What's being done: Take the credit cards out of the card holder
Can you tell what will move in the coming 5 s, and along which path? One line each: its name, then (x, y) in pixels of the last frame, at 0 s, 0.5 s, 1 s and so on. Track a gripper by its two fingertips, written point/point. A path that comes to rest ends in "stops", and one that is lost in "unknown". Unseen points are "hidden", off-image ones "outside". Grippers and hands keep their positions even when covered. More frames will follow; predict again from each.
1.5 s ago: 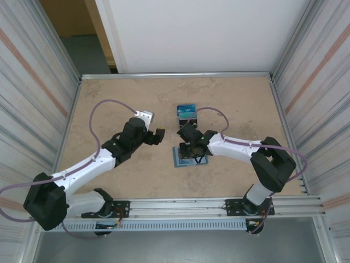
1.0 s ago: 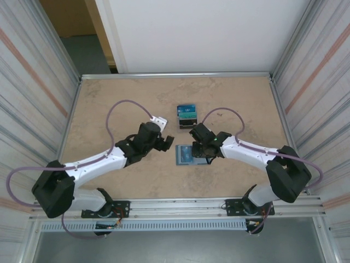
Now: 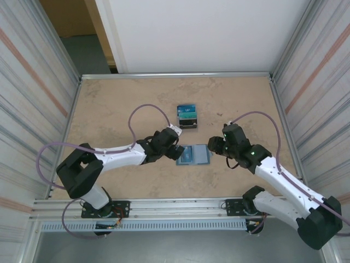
robot's left gripper: (165, 137)/(181, 147) (164, 141)/(180, 151) (165, 142)/(180, 152) (165, 141)/(180, 152) (165, 141)/(180, 152) (164, 141)/(179, 153) (163, 142)/(178, 154) (168, 136)/(183, 148) stops
robot's right gripper: (210, 142)/(218, 144) (195, 150)/(199, 151) (192, 152)/(195, 153) (191, 151)/(192, 151) (191, 152)/(192, 152) (191, 152)/(191, 152) (192, 153)/(192, 153) (193, 153)/(193, 153) (194, 153)/(194, 153) (196, 153)/(196, 153) (198, 153)/(198, 153)

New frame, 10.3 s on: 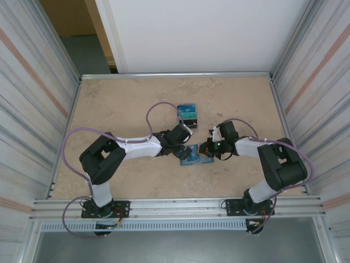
blue credit card: (193, 153) (193, 153) (194, 153) (195, 153) (197, 152) (197, 152) (197, 152) (196, 152) (199, 149) (201, 142) (195, 137)
robot's left gripper: (173, 138)/(187, 150) (174, 138)/(188, 150) (174, 138)/(188, 150) (174, 138)/(188, 150) (174, 137)/(188, 150) (178, 137)/(190, 150) (178, 137)/(191, 150) (178, 137)/(191, 150) (177, 137)/(190, 150) (170, 124)/(185, 137) (173, 125)/(181, 137)
robot's right gripper: (198, 151)/(198, 151) (198, 151)/(199, 151) (199, 150)/(199, 151) (201, 150)/(201, 150) (202, 150)/(202, 150) (202, 151)/(202, 151) (199, 149)/(201, 150) (198, 150)/(198, 150) (203, 148)/(203, 148) (204, 139)/(204, 139) (196, 134)/(197, 134)

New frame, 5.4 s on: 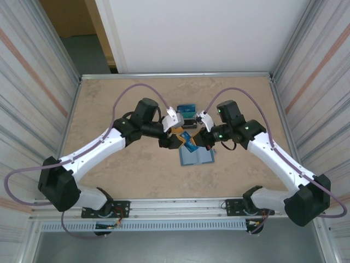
blue credit card: (188, 141) (184, 137) (180, 132) (180, 132) (183, 134) (186, 137) (187, 140) (187, 140) (188, 139) (186, 110) (186, 107)
robot's left gripper: (183, 131)/(185, 142) (186, 142)/(186, 143) (175, 134)/(176, 134) (178, 128)/(179, 128) (181, 132)/(181, 132) (174, 118)/(179, 129) (180, 124)/(183, 137) (183, 133)/(184, 143) (184, 138)/(184, 138) (181, 111)/(181, 111) (186, 103)/(186, 104)
robot's right gripper: (191, 139)/(191, 139) (189, 142)/(190, 140) (199, 136)/(206, 131) (190, 134)/(196, 129) (189, 131)/(189, 131) (190, 135)/(190, 135) (192, 140)/(192, 140) (191, 142)/(191, 141) (189, 143)/(193, 136) (203, 131)/(219, 123) (210, 125)/(229, 121)

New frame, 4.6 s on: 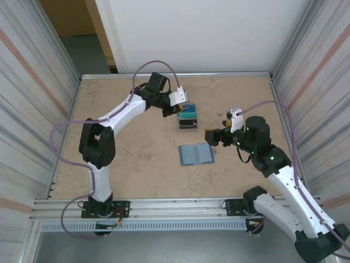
robot's left gripper: (183, 108)/(183, 108) (185, 104)/(185, 104) (185, 105)/(185, 105) (185, 106)/(185, 108) (184, 102)/(185, 109) (154, 96)/(168, 112) (129, 114)/(149, 118) (126, 121)/(146, 121) (125, 125)/(144, 124) (126, 124)/(146, 124) (130, 119)/(150, 120)
robot's right gripper: (206, 129)/(223, 122) (211, 124)/(230, 122) (213, 123)/(232, 121) (214, 123)/(233, 122) (215, 126)/(232, 126) (196, 146)/(208, 144) (187, 153)/(197, 151) (185, 154)/(193, 152) (184, 156)/(193, 154) (185, 155)/(191, 154) (191, 155)/(193, 154)

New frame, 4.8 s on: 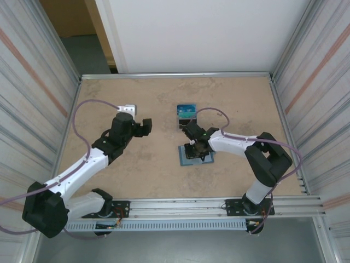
blue card holder: (196, 155) (198, 154) (200, 153) (208, 151) (210, 150) (210, 150) (210, 150) (209, 151) (204, 152) (199, 154) (196, 154)
robot's left gripper: (128, 119)/(148, 119) (131, 119)/(151, 122) (132, 119)/(152, 122) (132, 119)/(152, 122) (132, 117)/(153, 120) (132, 117)/(153, 120) (131, 118)/(151, 121) (131, 118)/(151, 121) (130, 118)/(151, 121) (130, 117)/(151, 120) (136, 118)/(156, 122)
robot's right gripper: (189, 155)/(192, 154) (192, 153)/(194, 152) (198, 149)/(202, 149) (210, 145)/(216, 145) (227, 146)/(231, 147) (204, 146)/(209, 146) (195, 151)/(201, 150) (197, 151)/(200, 151) (198, 152)/(198, 151) (187, 156)/(188, 156) (186, 154)/(187, 154)

